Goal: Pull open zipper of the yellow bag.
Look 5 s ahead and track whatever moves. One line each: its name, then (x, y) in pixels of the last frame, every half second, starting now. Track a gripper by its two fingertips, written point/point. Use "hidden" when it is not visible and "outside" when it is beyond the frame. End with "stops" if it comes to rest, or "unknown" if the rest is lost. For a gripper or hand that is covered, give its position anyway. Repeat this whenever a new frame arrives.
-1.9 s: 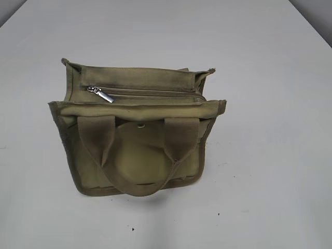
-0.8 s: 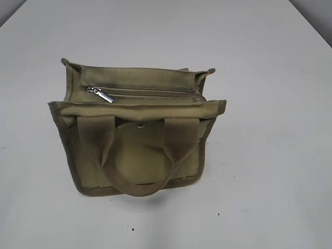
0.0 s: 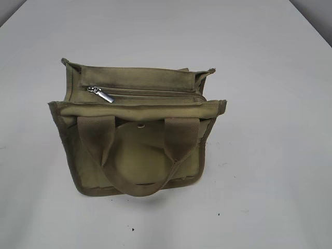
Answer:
yellow-khaki canvas bag: (136, 128) (136, 128) (136, 128) (136, 128) (137, 128) (139, 130) (142, 132) stops
silver zipper pull: (101, 94) (101, 94) (101, 94) (101, 94) (102, 95) (107, 96) (111, 95) (111, 93) (111, 93) (113, 93) (114, 92)
robot's left gripper: outside (6, 75)/(22, 58) (63, 80)/(77, 64) (82, 87)/(98, 74) (102, 82)/(111, 73) (108, 82)/(112, 78) (113, 80)/(114, 79) (114, 78)/(115, 77) (114, 77)/(115, 77) (116, 79)/(116, 78) (117, 75)/(117, 75)
robot's right gripper: outside (324, 132)/outside (204, 80)/(227, 56) (175, 72)/(197, 48) (174, 72)/(196, 49) (134, 76)/(150, 45) (111, 86)/(126, 61) (110, 104)/(122, 81) (115, 98)/(117, 93) (119, 101)/(121, 97) (118, 105)/(122, 89)

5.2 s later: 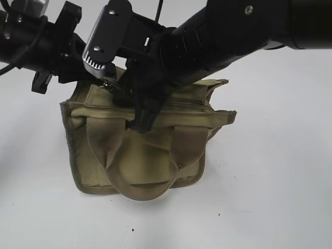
silver zipper pull: (115, 91) (115, 89) (142, 96) (172, 102) (203, 108) (213, 108) (210, 105) (207, 103) stops
robot's left gripper: (117, 75)/(117, 74) (117, 75)/(118, 74) (120, 73)/(120, 73) (120, 72)/(120, 71) (120, 72)/(120, 71) (92, 89)/(112, 72) outside outside stops
robot's right gripper: (119, 104)/(122, 88) (121, 96)/(122, 94) (148, 102)/(148, 102) (225, 108)/(225, 108) (247, 115)/(247, 115) (247, 121)/(279, 106) outside outside stops

